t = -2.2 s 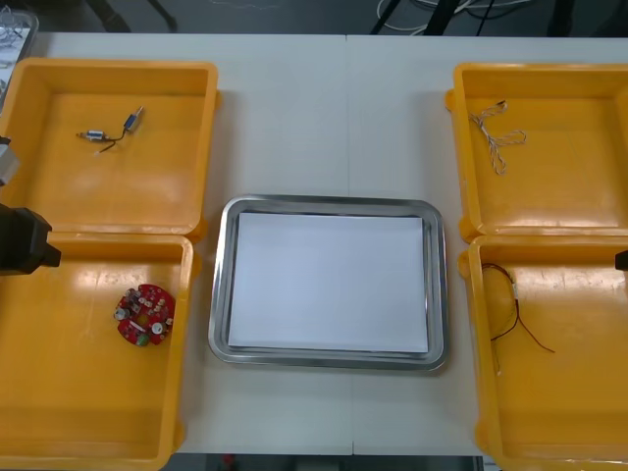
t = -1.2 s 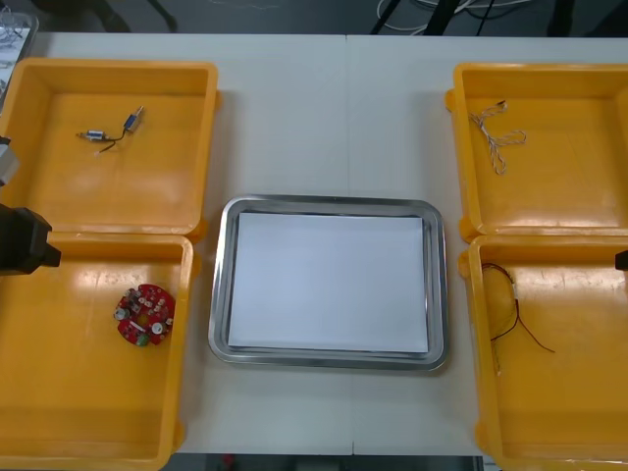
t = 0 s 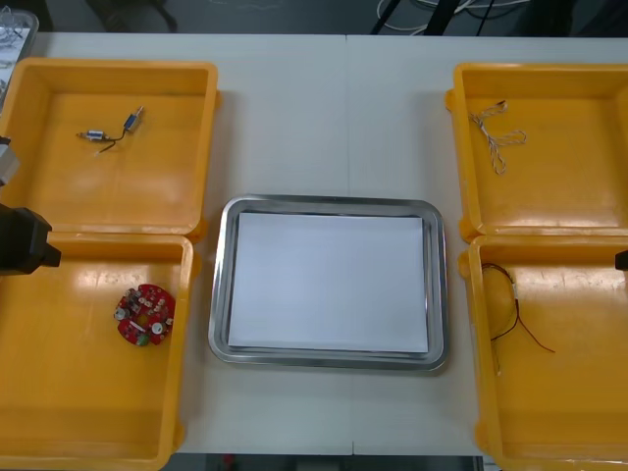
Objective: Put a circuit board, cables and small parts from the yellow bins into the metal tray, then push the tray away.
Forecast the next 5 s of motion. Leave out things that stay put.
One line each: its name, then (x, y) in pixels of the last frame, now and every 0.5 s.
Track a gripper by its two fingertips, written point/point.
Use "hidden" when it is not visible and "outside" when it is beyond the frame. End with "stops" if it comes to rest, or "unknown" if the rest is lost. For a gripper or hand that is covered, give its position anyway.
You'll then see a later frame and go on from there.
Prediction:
robot's left gripper: (55, 261)/(15, 263) (55, 261)/(15, 263) (55, 261)/(15, 263) (55, 261)/(15, 263) (55, 261)/(15, 263) (55, 261)/(15, 263) (54, 268)/(14, 270) (75, 264)/(43, 258) (72, 289)/(47, 267) (112, 304)/(91, 280) (124, 326)/(104, 302)
robot's right gripper: (616, 265)/outside (616, 265)/outside (616, 265)/outside (616, 265)/outside (616, 265)/outside (616, 263)/outside (609, 281)/outside (575, 321)/(611, 325) (537, 319)/(569, 321) (525, 332)/(557, 334) (529, 334)/(561, 334)

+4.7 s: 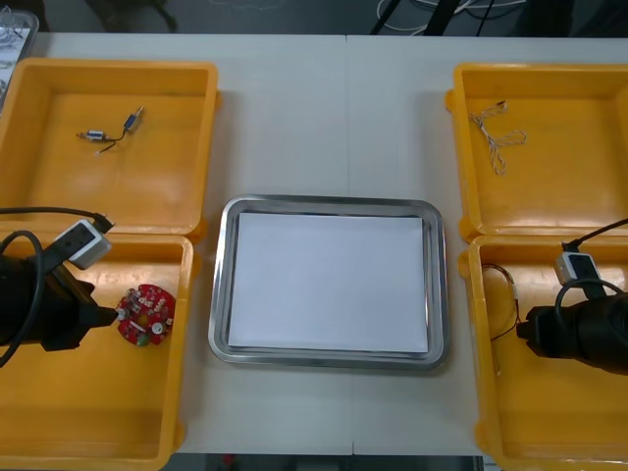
red round circuit board: (145, 315) (145, 315) (145, 315) (145, 315) (145, 315) (146, 314) (145, 311) (140, 298) (135, 284) (148, 277) (190, 279)
red, black and yellow wire harness: (511, 312) (511, 312) (511, 312) (511, 312) (512, 311) (515, 310) (522, 311) (544, 320) (567, 330) (580, 337) (576, 342)
robot's left gripper: (115, 316)/(95, 292) (129, 333)/(110, 308) (138, 356)/(120, 332) (148, 347)/(131, 323) (156, 349)/(137, 328) (156, 350)/(138, 328) (148, 338)/(146, 335) (148, 337)/(146, 334) (130, 318)/(127, 316) (133, 300)/(130, 297) (164, 296)/(161, 294)
robot's right gripper: (519, 331)/(548, 332) (526, 341)/(557, 340) (524, 352)/(555, 351) (525, 353)/(556, 352) (524, 353)/(554, 352) (541, 353)/(541, 353) (551, 350)/(551, 350) (595, 348)/(595, 348) outside outside (625, 401)/outside

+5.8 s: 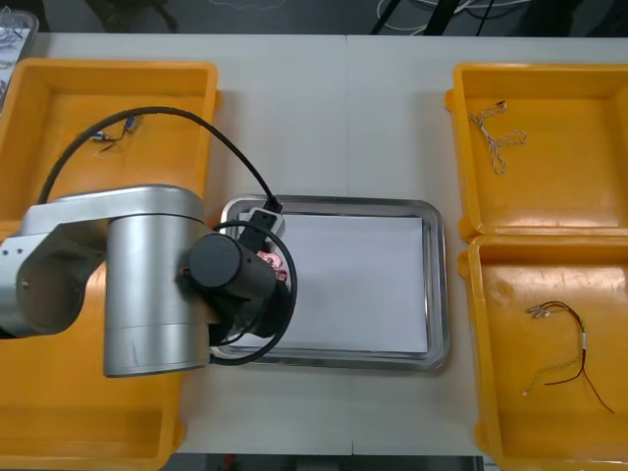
red round circuit board: (257, 283) (273, 300) (269, 305) stops
red, black and yellow wire harness: (571, 349) (571, 349) (571, 349) (571, 349) (571, 349) (571, 349) (571, 349) (571, 349) (572, 350) (606, 344) (616, 338)
robot's left gripper: (263, 304)/(259, 302) (277, 320)/(273, 319) (280, 327)/(276, 327) (294, 330)/(262, 324) (303, 310)/(270, 305) (256, 247)/(221, 248) (204, 185)/(168, 193) (150, 142)/(117, 158) (88, 131)/(60, 151) (63, 119)/(43, 144) (64, 101)/(47, 127)
robot's right gripper: outside outside (597, 316)/outside (580, 317)/(614, 320) (572, 325)/(605, 328) (562, 331)/(593, 333) (562, 338)/(594, 341) (561, 336)/(593, 338) (574, 336)/(575, 336) (615, 333)/(616, 333) outside

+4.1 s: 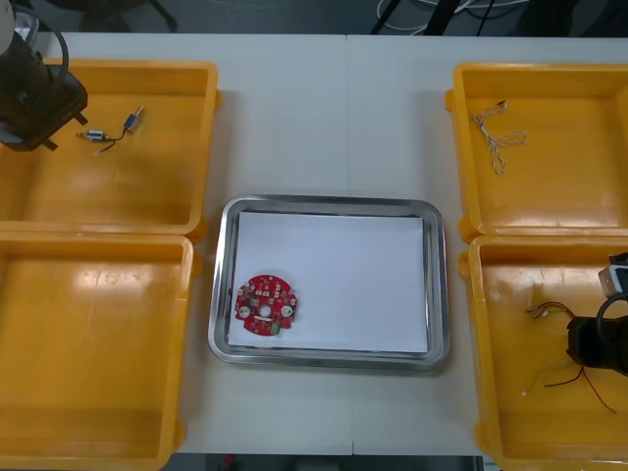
red, black and yellow wire harness: (572, 350) (614, 342) (616, 337) (574, 325) (508, 322) (458, 323) (412, 324) (400, 323) (391, 320) (385, 315) (383, 309)
small blue solenoid with lead: (96, 138) (96, 138) (96, 138) (96, 138) (96, 138) (94, 140) (90, 142) (88, 144) (62, 139) (45, 115) (47, 97)
small blue solenoid with lead: (129, 124) (129, 124) (129, 124) (129, 124) (129, 124) (129, 124) (129, 124) (129, 124) (111, 135) (100, 148) (98, 150)
robot's left gripper: (82, 125)/(57, 147) (60, 118)/(41, 143) (70, 100)/(55, 125) (99, 121)/(82, 144) (102, 128)/(85, 150) (108, 131)/(91, 152) (103, 138)/(97, 145) (101, 143)/(95, 150) (78, 143)/(69, 149) (56, 113)/(47, 118) (58, 94)/(48, 100)
robot's right gripper: (575, 337)/(576, 337) outside outside (577, 297)/(578, 296) (509, 295)/(509, 294) (446, 301)/(447, 300) (408, 300)/(408, 300) (391, 300)/(391, 299) (377, 303)/(377, 302) (370, 298)/(371, 295) (368, 309)/(377, 278)

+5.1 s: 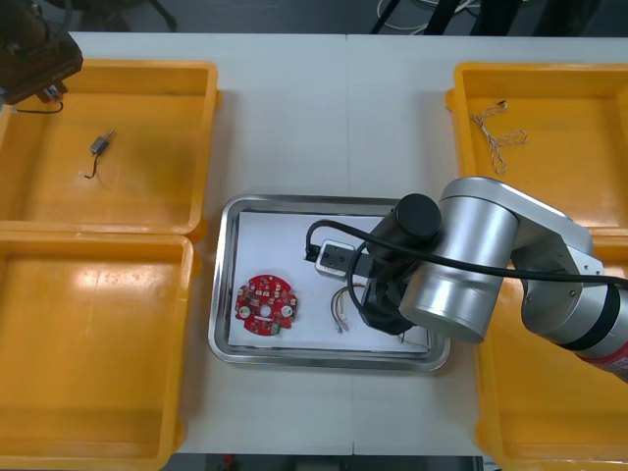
small blue solenoid with lead: (48, 94) (87, 100) (146, 113) (222, 151) (260, 197) (267, 229) (263, 247) stops
robot's left gripper: (60, 93)/(50, 99) (88, 95)/(77, 101) (153, 109)/(142, 112) (247, 151)/(235, 152) (282, 199)/(271, 198) (284, 239)/(274, 238) (276, 247)/(265, 246) (285, 245)/(255, 242) (264, 214)/(230, 213) (185, 160)/(150, 166) (143, 141)/(110, 141)
robot's right gripper: (371, 307)/(381, 276) (402, 289)/(415, 257) (423, 227)/(444, 198) (487, 176)/(515, 154) (545, 134)/(580, 121) (559, 130)/(595, 122) (529, 113)/(561, 110) (520, 122)/(551, 122) (514, 134)/(543, 137) (499, 140)/(527, 142) (498, 144)/(526, 147)

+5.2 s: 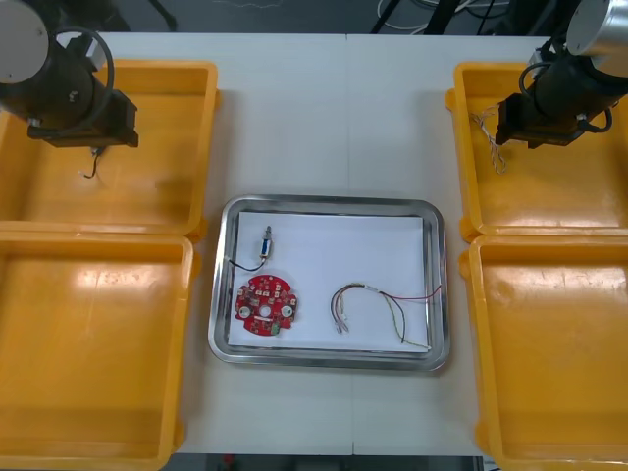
small blue solenoid with lead: (98, 150) (98, 150) (98, 150) (98, 150) (98, 150) (98, 150) (100, 150) (101, 152) (79, 157) (63, 156) (70, 153)
white twisted cable bundle: (496, 135) (496, 135) (496, 135) (498, 137) (502, 136) (513, 136) (539, 145) (556, 166) (554, 175) stops
robot's left gripper: (136, 143)/(104, 145) (109, 140)/(80, 136) (120, 136)/(92, 130) (120, 143)/(93, 137) (119, 136)/(92, 130) (121, 148)/(95, 141) (113, 147)/(106, 145) (115, 153)/(108, 151) (92, 149)/(85, 147) (65, 159)/(55, 158) (97, 147)/(87, 145)
robot's right gripper: (497, 144)/(525, 148) (491, 154)/(519, 158) (487, 158)/(514, 162) (485, 158)/(510, 162) (497, 161)/(497, 161) (519, 153)/(519, 153) (549, 161)/(550, 161) (566, 184)/(566, 184) (551, 179)/(580, 183) (547, 168)/(576, 164) (534, 163)/(558, 150)

